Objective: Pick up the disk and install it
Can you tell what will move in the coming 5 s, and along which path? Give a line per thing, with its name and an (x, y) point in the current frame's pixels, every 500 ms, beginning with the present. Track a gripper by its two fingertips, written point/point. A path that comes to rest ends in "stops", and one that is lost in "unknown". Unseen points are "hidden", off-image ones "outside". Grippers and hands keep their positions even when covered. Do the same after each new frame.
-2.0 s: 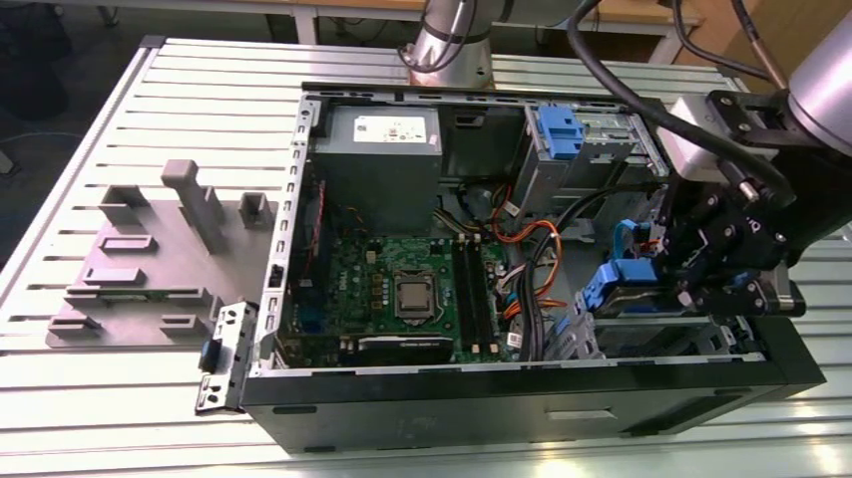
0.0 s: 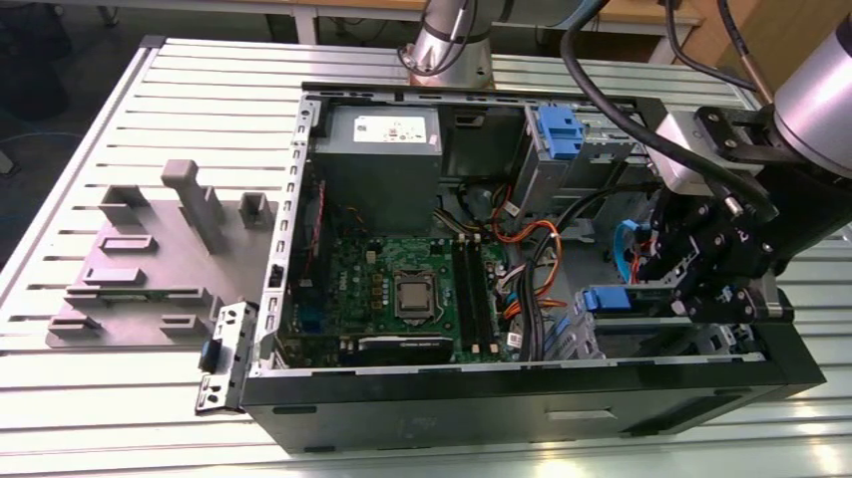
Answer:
black robot gripper: (639, 276)/(658, 311) (640, 275)/(658, 310) (645, 267)/(662, 305) (647, 264)/(665, 303) (648, 263)/(667, 301) (648, 263)/(667, 301) (648, 263)/(667, 301) (648, 263)/(667, 301) (648, 263)/(667, 301) (653, 259)/(671, 296) (658, 254)/(676, 291)

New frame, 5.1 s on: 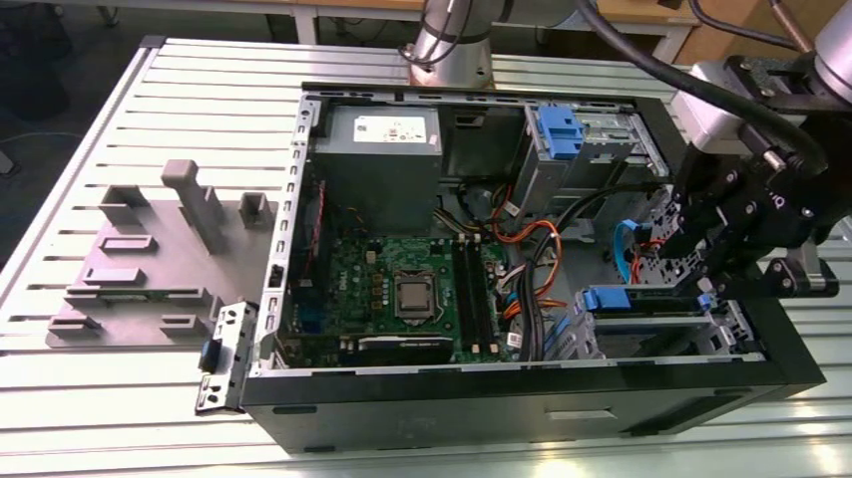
black robot gripper: (659, 252)/(678, 289) (658, 250)/(677, 288) (657, 246)/(675, 284) (652, 239)/(669, 278) (648, 233)/(665, 272) (643, 227)/(661, 266) (640, 223)/(656, 259) (637, 219)/(652, 253) (634, 215)/(647, 249) stops

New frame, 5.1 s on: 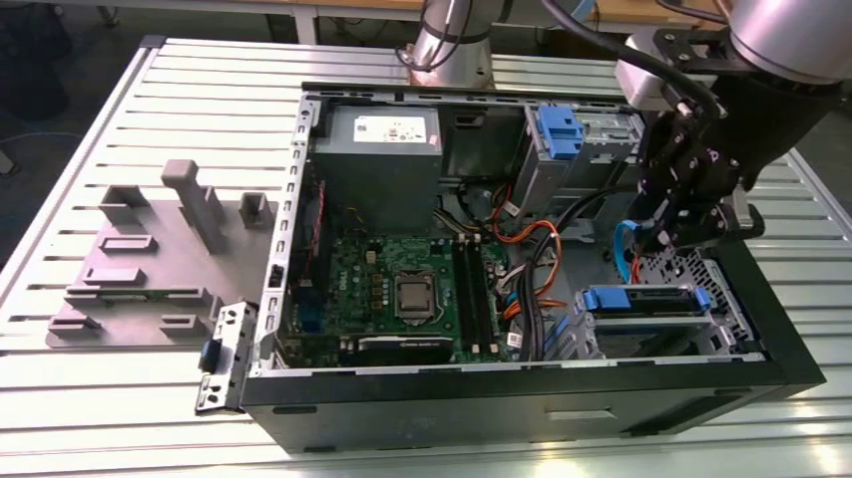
black robot gripper: (628, 218)/(642, 251) (628, 218)/(641, 252) (627, 219)/(640, 252) (626, 220)/(640, 253) (626, 222)/(639, 253) (628, 228)/(636, 247) (630, 232)/(635, 244) stops

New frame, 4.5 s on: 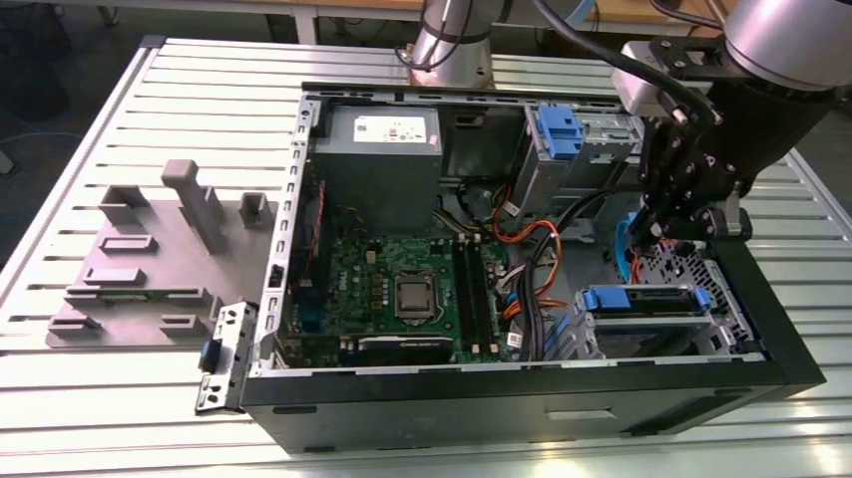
blue SATA cable: (626, 246) (627, 247) (628, 249) (629, 251) (631, 253) (633, 256) (636, 260) stops
black robot gripper: (630, 232)/(635, 244) (632, 236)/(637, 248) (635, 240)/(640, 252) (637, 244)/(642, 256) (639, 248)/(645, 260) (643, 256)/(649, 268) (648, 267)/(654, 279) (652, 270)/(657, 282) stops

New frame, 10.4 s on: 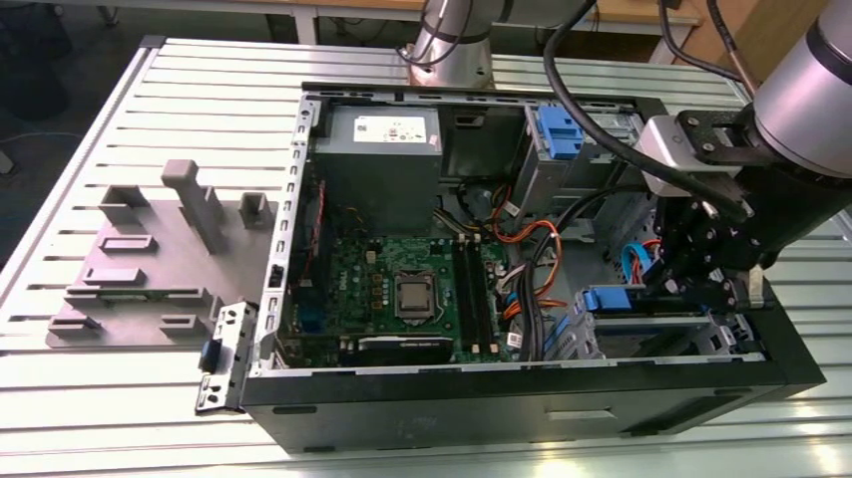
black robot gripper: (643, 278)/(648, 289) (641, 278)/(646, 290) (639, 278)/(646, 293) (636, 276)/(647, 297) (642, 272)/(652, 293) (647, 267)/(658, 289) (653, 262)/(664, 285) (656, 259)/(667, 282) stops

